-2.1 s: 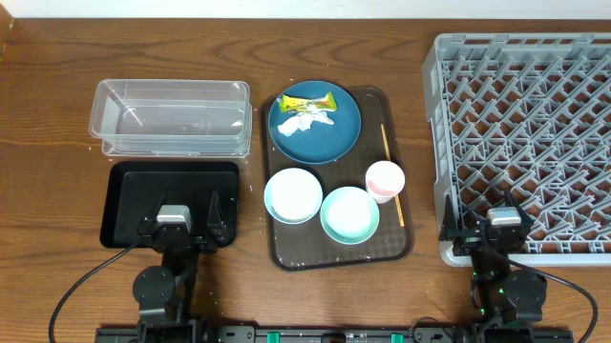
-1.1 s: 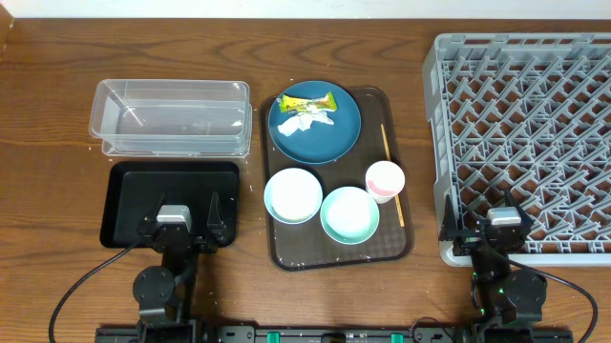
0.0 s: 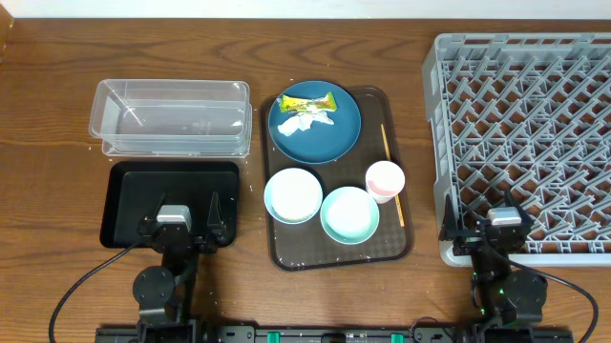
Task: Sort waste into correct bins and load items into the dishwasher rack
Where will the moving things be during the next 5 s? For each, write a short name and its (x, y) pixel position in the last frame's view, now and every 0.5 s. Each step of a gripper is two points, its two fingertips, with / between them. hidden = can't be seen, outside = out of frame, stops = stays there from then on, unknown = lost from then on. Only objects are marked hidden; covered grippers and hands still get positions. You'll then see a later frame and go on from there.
crumpled white napkin: (305, 121) (305, 121) (305, 121) (305, 121) (305, 121) (305, 121) (304, 122) (306, 121) (308, 119) (291, 106) (273, 91)
yellow snack wrapper: (307, 102) (307, 102) (307, 102) (307, 102) (307, 102) (304, 103) (302, 103) (301, 103) (301, 102) hidden (305, 131)
robot's left gripper: (168, 193)/(216, 194) (178, 200)/(222, 199) (176, 183)/(221, 178) (183, 186)/(228, 185) (208, 133)/(252, 139) (275, 114)/(309, 126) (285, 123)/(314, 135) (290, 129)/(308, 136) (298, 134)/(299, 135) (287, 116)/(289, 116) (207, 97)/(217, 98)
robot's right gripper: (448, 195)/(503, 191) (451, 191)/(506, 187) (451, 160)/(506, 155) (437, 144)/(487, 137) stops

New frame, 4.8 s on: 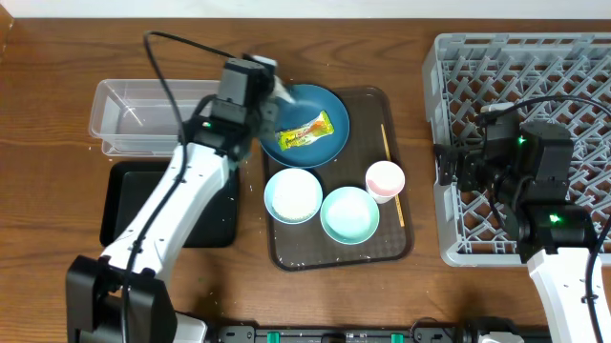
crumpled white napkin: (273, 91) hidden (204, 111) (204, 111) (204, 111) (204, 111) hidden hidden hidden (204, 111) (204, 111)
yellow snack wrapper: (305, 131) (305, 131) (305, 131) (305, 130) (305, 124) (291, 101) (231, 78) (210, 107) (198, 125) stops
robot's left gripper: (251, 101)/(252, 102) (200, 97)/(223, 98) (268, 111)/(292, 124) (278, 133)/(303, 150) (290, 143)/(292, 145) (283, 113)/(284, 114) (203, 99)/(208, 100) (172, 102)/(211, 102) (230, 115)/(265, 121) (318, 144)/(349, 160) (357, 171)/(379, 184)

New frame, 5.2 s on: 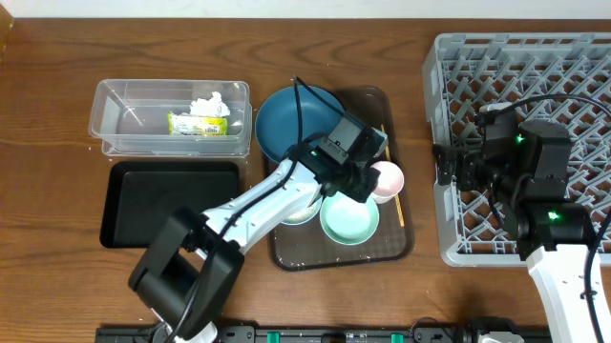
pink cup: (385, 181) (380, 189) (369, 169) (358, 149) (351, 134) (357, 140) (359, 142) (385, 136) (451, 117) (516, 99) (588, 134)
robot's left gripper: (360, 177)/(376, 186) (367, 182)/(368, 183) (328, 121)/(329, 122) (305, 115)/(306, 115) (337, 134)/(338, 134) (346, 140)/(346, 140) (346, 140)/(347, 140) (333, 140)/(342, 140) (283, 145)/(297, 144) (242, 138)/(260, 138) (238, 138)/(256, 138)
robot's right gripper: (434, 146)/(483, 139) (435, 146)/(483, 139) (447, 135)/(498, 136) (387, 161)/(407, 129) (364, 172)/(375, 127) (355, 168)/(362, 126) (356, 164)/(362, 129) (359, 160)/(369, 133) (407, 140)/(429, 132) (514, 112)/(543, 118) (588, 127)/outside

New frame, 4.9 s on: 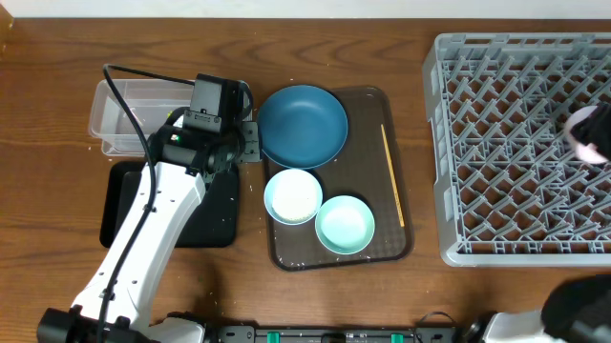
pink cup: (588, 134) hidden (608, 176) (605, 177) stops
robot's right gripper: (579, 129)/(607, 146) outside outside (603, 169)/outside (598, 162)/outside outside outside outside outside outside outside

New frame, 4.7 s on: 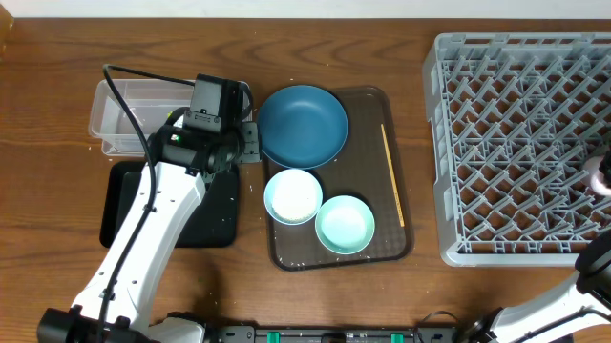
mint green bowl: (345, 225) (345, 225) (345, 225) (345, 225) (345, 225) (346, 224) (386, 154) (427, 85) hidden hidden (600, 91)
robot's left gripper: (237, 139)/(255, 139) (236, 139)/(256, 139) (230, 149)/(256, 148) (222, 157)/(251, 157) (222, 160)/(252, 159) (223, 159)/(252, 159) (223, 159)/(252, 158) (223, 156)/(253, 156) stops
robot's right gripper: outside outside (582, 106)/(602, 117) (418, 117)/(438, 113) (364, 186)/(380, 180) (364, 213)/(370, 210) (375, 203)/(375, 203) (465, 78)/(465, 78) outside outside outside

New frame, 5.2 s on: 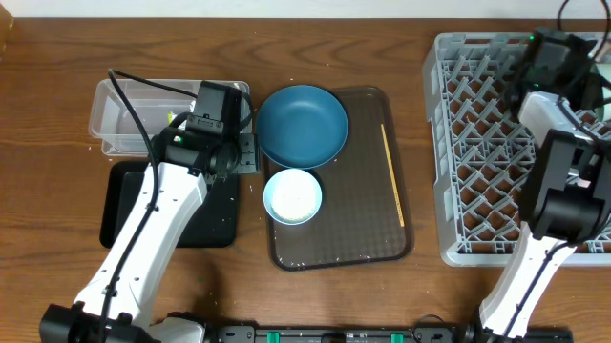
light blue bowl of rice: (293, 196) (293, 196) (293, 196) (293, 196) (293, 196) (293, 196) (292, 196) (281, 192) (256, 183) (218, 182) (194, 180)
robot's left gripper: (224, 153)/(254, 153) (224, 153)/(254, 153) (224, 154)/(254, 154) (225, 155)/(255, 155) (262, 169)/(291, 170) (303, 189)/(330, 191) (318, 199)/(328, 200) (320, 200)/(321, 200) (282, 177)/(283, 177) (219, 162)/(220, 162) (196, 168)/(196, 168)
robot's right gripper: outside (578, 112)/(600, 113) (572, 76)/(599, 84) (502, 100)/(535, 109) (458, 110)/(492, 115) (457, 110)/(493, 115) stops

